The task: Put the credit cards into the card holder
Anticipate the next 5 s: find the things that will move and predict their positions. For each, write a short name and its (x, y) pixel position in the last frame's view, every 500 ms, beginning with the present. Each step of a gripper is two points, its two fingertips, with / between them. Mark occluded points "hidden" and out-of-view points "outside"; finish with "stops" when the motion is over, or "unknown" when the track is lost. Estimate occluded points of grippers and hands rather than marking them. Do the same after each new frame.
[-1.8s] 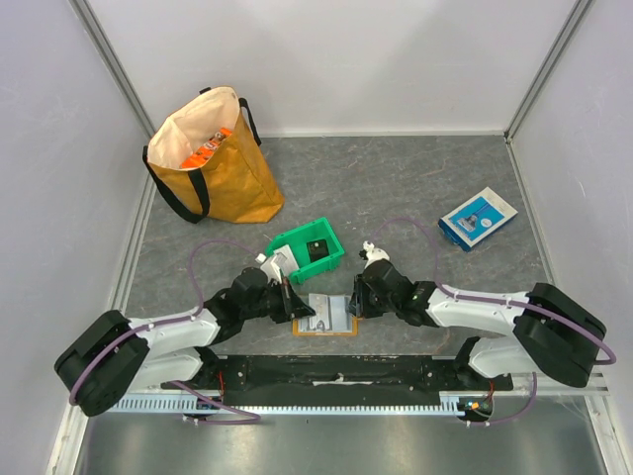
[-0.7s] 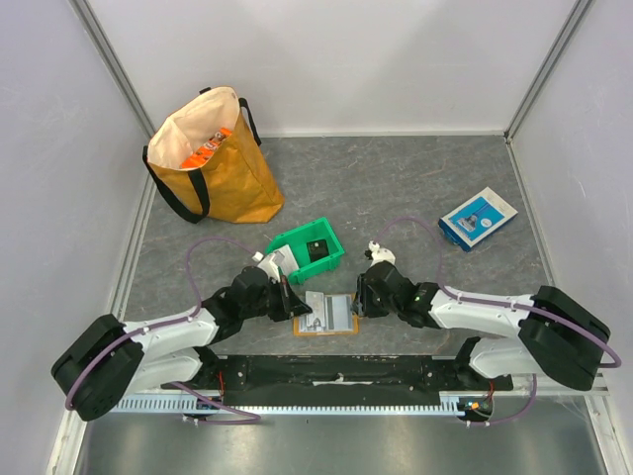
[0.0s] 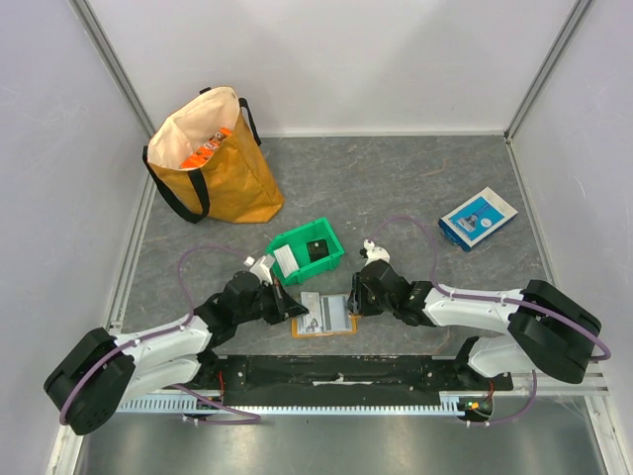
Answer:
silver credit card: (311, 311) (313, 313) (314, 312) (313, 312) (313, 313) (315, 312) (318, 308) (321, 304) (324, 302) (324, 300) (336, 301)
robot's left gripper: (307, 310)/(307, 310) (309, 313)/(309, 313) (310, 310)/(310, 310) (308, 313)/(308, 313) (309, 311)/(309, 311) (310, 310)/(310, 310) (313, 311)/(313, 311) (314, 303)/(314, 303) (319, 303)/(319, 303) (319, 301)/(319, 301) (307, 304)/(315, 302)
robot's right gripper: (347, 306)/(355, 305) (347, 306)/(355, 305) (351, 305)/(363, 303) (351, 305)/(364, 304) (351, 305)/(364, 304) (351, 304)/(363, 303) (350, 304)/(363, 303) (344, 290)/(358, 288) (327, 300)/(338, 298) (328, 300)/(328, 300) (335, 302)/(335, 302)

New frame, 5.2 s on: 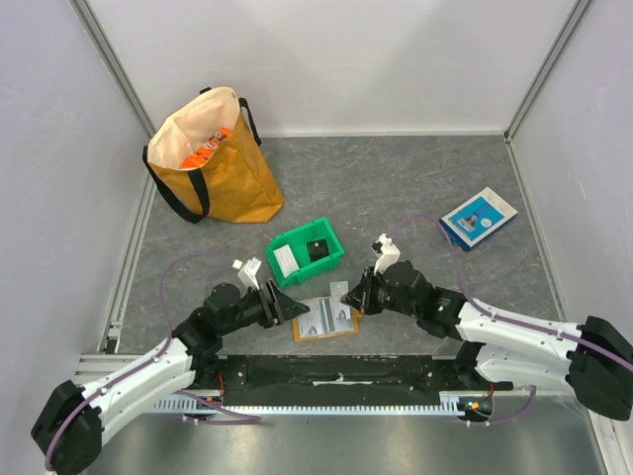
silver credit card: (340, 301) (353, 302) (356, 304) (356, 303) (354, 301) (363, 294) (353, 302) (348, 311) (333, 316) (322, 307) (347, 310)
robot's left gripper: (298, 311)/(308, 308) (279, 327)/(294, 321) (289, 323)/(299, 319) (296, 318)/(296, 318) (313, 310)/(313, 310) (319, 309)/(319, 309) (299, 327)/(299, 327) (298, 329)/(298, 329) (301, 328)/(301, 328) (301, 323)/(301, 323) (301, 323)/(301, 323)
robot's right gripper: (343, 299)/(343, 299) (363, 300)/(363, 300) (358, 301)/(358, 301) (355, 299)/(355, 299) (352, 298)/(352, 298) (364, 290)/(364, 290) (352, 302)/(352, 302) (354, 308)/(354, 308) (334, 312)/(334, 312) (320, 302)/(320, 302) (350, 305)/(350, 305)

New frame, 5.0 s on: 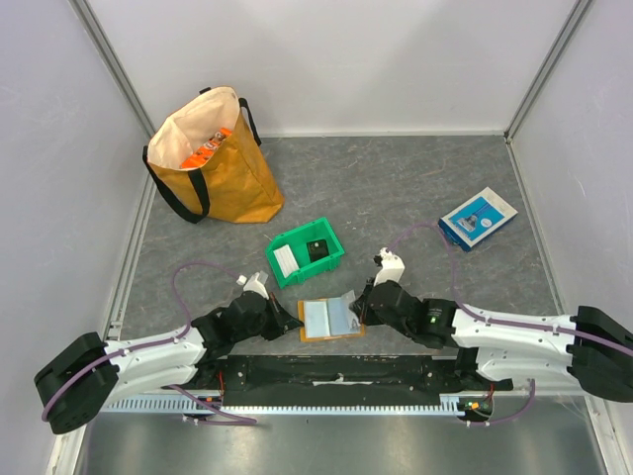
silver credit card: (350, 311) (341, 314) (335, 297) (353, 306) (359, 310) (360, 307) (358, 307) (350, 309) (334, 310) (317, 316) (335, 316)
robot's right gripper: (351, 306)/(351, 306) (342, 310)/(342, 310) (333, 293)/(333, 293) (361, 303)/(361, 303) (358, 305)/(358, 305) (359, 303)/(359, 303) (358, 302)/(358, 302) (351, 304)/(351, 304) (334, 306)/(334, 306) (312, 309)/(312, 309) (329, 297)/(329, 297)

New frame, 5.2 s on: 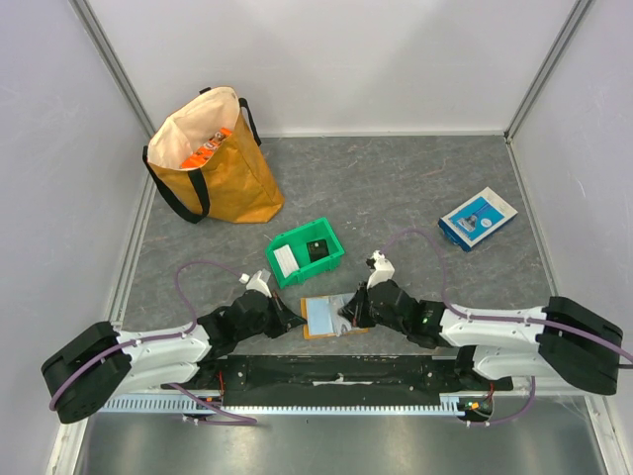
orange card holder: (334, 316) (334, 316) (333, 316) (333, 316) (332, 318) (332, 318) (328, 319) (318, 320) (314, 322) stops
silver credit card: (340, 316) (337, 314) (334, 313) (329, 315) (325, 317) (316, 318) (311, 319) (304, 319) (301, 319) stops
robot's left gripper: (305, 320)/(305, 320) (304, 320)/(304, 320) (305, 320)/(305, 320) (304, 320)/(304, 320) (303, 320)/(303, 320) (302, 321)/(302, 321) (300, 322)/(300, 322) (289, 319)/(289, 319) (284, 321)/(284, 321) (284, 317)/(284, 317) (283, 314)/(283, 314)
robot's right gripper: (340, 311)/(340, 311) (338, 310)/(338, 310) (334, 309)/(334, 309) (327, 312)/(327, 312) (328, 313)/(341, 312) (318, 318)/(326, 316) (314, 316)/(328, 312) (351, 316)/(370, 304) (345, 333)/(358, 317) (334, 334)/(344, 315) (332, 337)/(337, 327)

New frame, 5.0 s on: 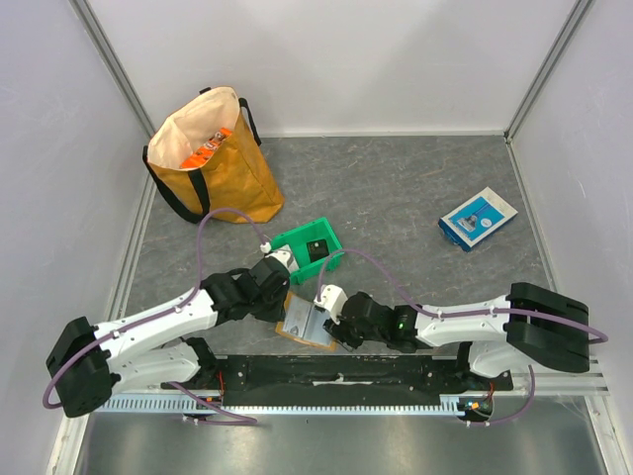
orange card holder: (310, 322) (307, 322) (309, 324) (316, 326) (323, 328) (324, 330) (323, 330) (322, 330) (320, 330) (323, 331) (327, 332)
robot's left gripper: (283, 314)/(283, 314) (280, 310)/(280, 310) (282, 306)/(282, 306) (295, 311)/(295, 311) (317, 323)/(319, 324) (325, 333)/(326, 333) (323, 336)/(327, 337) (305, 317)/(316, 319) (301, 322)/(313, 325) stops
robot's right gripper: (332, 338)/(337, 327) (333, 334)/(333, 334) (331, 345)/(331, 345) (333, 333)/(333, 333) (337, 333)/(337, 333) (336, 329)/(336, 329) (338, 328)/(338, 326) (343, 317)/(344, 316) (342, 345)/(344, 343) (331, 342)/(340, 332) (333, 337)/(336, 333)

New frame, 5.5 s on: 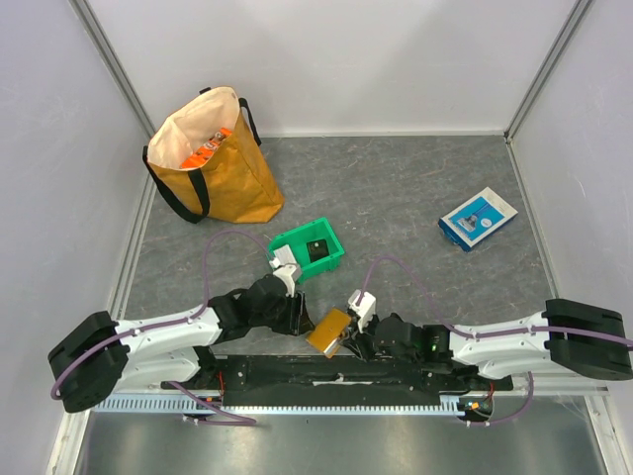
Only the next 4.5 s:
orange card holder: (329, 332) (329, 333) (334, 329) (342, 327) (349, 322) (352, 322) (353, 322) (356, 322) stops
robot's left gripper: (301, 324)/(313, 326) (308, 323)/(320, 326) (317, 330)/(325, 333) (328, 326)/(336, 328) (334, 324)/(344, 326) (333, 325)/(345, 327) (339, 321)/(344, 323) (343, 321)/(348, 323) stops
robot's right gripper: (339, 341)/(341, 339) (339, 341)/(339, 339) (343, 333)/(344, 332) (349, 332)/(350, 330) (350, 325)/(363, 313) (374, 314)/(375, 314) (383, 322)/(383, 322) (374, 321)/(374, 321) (370, 323)/(370, 323) (369, 321)/(369, 321)

